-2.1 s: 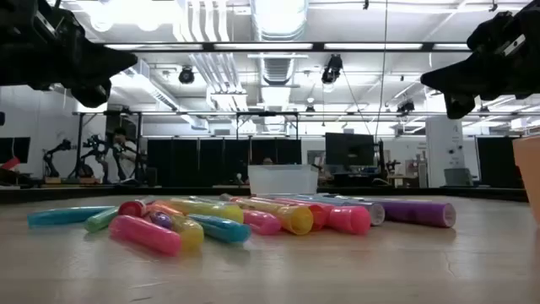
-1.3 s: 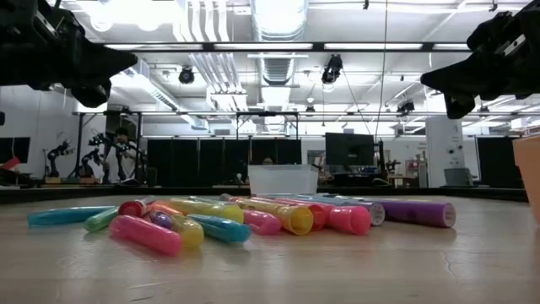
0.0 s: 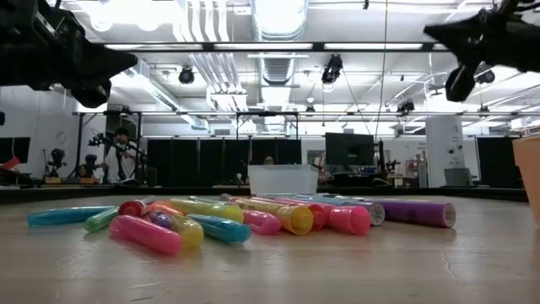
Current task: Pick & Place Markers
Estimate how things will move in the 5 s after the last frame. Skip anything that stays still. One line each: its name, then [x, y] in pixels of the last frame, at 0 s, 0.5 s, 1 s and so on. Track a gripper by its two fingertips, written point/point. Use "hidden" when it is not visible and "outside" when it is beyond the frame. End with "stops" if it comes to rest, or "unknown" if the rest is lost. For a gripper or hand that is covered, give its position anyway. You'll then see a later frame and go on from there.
white marker with dark red cap: [295, 196] [295, 196] [295, 196] [295, 196] [295, 196] [293, 194] [283, 183] [271, 127] [289, 155] [291, 171] hidden
robot's left gripper: [132, 61]/[132, 61] [138, 75]/[138, 75] [131, 33]/[131, 33] [124, 20]/[124, 20] stops
robot's right gripper: [422, 29]/[422, 30] [406, 43]/[405, 47] [322, 70]/[325, 81] [298, 146]/[299, 148] [307, 188]/[305, 188] [311, 206]/[309, 206] [300, 185]/[301, 186] [279, 131]/[283, 133] [288, 158]/[293, 160] [286, 175]/[294, 178] [270, 149]/[282, 157]

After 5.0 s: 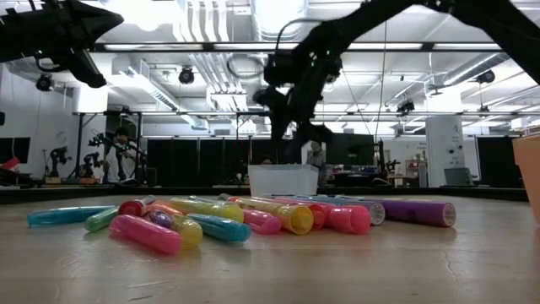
black marker: [316, 198] [316, 198] [316, 198] [316, 198] [315, 198] [291, 168] [275, 129] [279, 132] [284, 160] hidden hidden
robot's left gripper: [124, 17]/[124, 17] [127, 27]/[127, 27] [133, 17]/[128, 6] [130, 5]/outside [130, 6]/outside [130, 8]/outside [130, 8]/outside [130, 7]/outside [130, 7]/outside [130, 7]/outside [129, 3]/outside
robot's right gripper: [270, 149]/[282, 157] [272, 111]/[276, 121] [309, 158]/[311, 164] [322, 192]/[324, 193] [319, 208]/[321, 208] [309, 192]/[311, 193] [267, 109]/[271, 112] [283, 140]/[287, 142] [286, 179]/[291, 181] [286, 179]/[294, 182] [274, 162]/[285, 166]

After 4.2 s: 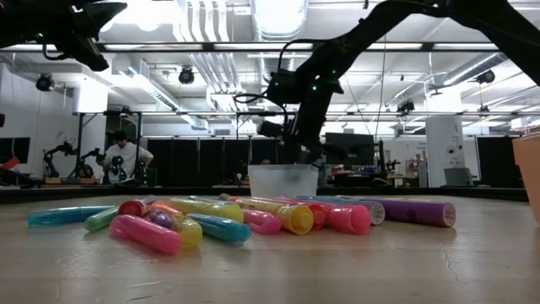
marker with orange cap: [239, 202] [239, 202] [239, 202] [239, 202] [239, 202] [239, 202] [239, 202] [241, 202] [228, 184] [242, 130] [267, 121]
thick purple marker: [405, 211] [405, 211] [405, 211] [405, 211] [405, 211] [405, 211] [405, 211] [405, 211] [417, 211] [437, 210] [442, 209]
robot's right gripper: [287, 180]/[292, 181] [284, 179]/[294, 181] [257, 137]/[268, 144] [214, 69]/[222, 79] [191, 47]/[199, 58] [193, 113]/[216, 129] [209, 171]/[230, 179] [219, 203]/[236, 207] [219, 194]/[225, 195] [221, 108]/[225, 111] [258, 110]/[262, 112]

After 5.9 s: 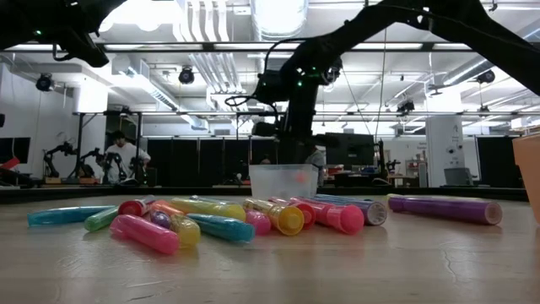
marker with orange cap: [297, 176] [296, 181] [295, 186] [294, 192] stops
robot's right gripper: [286, 175]/[291, 175] [287, 179]/[292, 179] [283, 177]/[292, 179] [274, 172]/[288, 175] [223, 112]/[237, 121] [186, 70]/[203, 86] [174, 55]/[195, 75] [165, 60]/[189, 81] [174, 120]/[201, 137] [181, 153]/[211, 169] [181, 169]/[211, 184]

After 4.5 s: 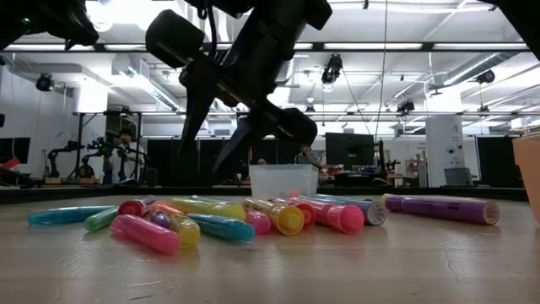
white and green marker: [213, 203] [216, 203] [219, 203] [219, 201] [207, 185] [201, 147] [243, 136] [277, 132] [280, 157] [284, 182] hidden
yellow highlighter: [208, 210] [213, 211] [217, 211] [220, 211] [215, 210] [203, 209] stops
robot's right gripper: [181, 153]/[211, 169] [181, 169]/[211, 184] [185, 193]/[214, 205] [190, 207]/[216, 216] [177, 192]/[191, 198] [179, 139]/[190, 144] [238, 115]/[246, 117] [278, 139]/[284, 139] [282, 166]/[288, 167] [285, 176]/[291, 176] [273, 169]/[287, 171]

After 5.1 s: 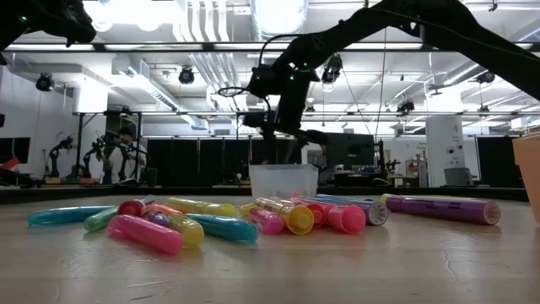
white marker with red cap: [138, 207] [138, 207] [138, 207] [138, 207] [138, 207] [138, 207] [138, 207] [148, 207] [160, 198] [156, 177] [152, 155]
yellow highlighter: [203, 209] [203, 209] [203, 209] [203, 209] [203, 209] [203, 209] [203, 209] [217, 210] [238, 211] stops
robot's left gripper: outside outside outside [122, 28]/[120, 11] [129, 79]/[124, 66] [153, 119]/[140, 118] [155, 168]/[139, 171] [160, 191]/[144, 195] [154, 199]/[141, 203] [135, 187]/[127, 189] [132, 150]/[125, 151]
robot's right gripper: [268, 165]/[283, 168] [236, 136]/[251, 144] [191, 25]/[205, 44] outside outside outside outside outside outside outside outside

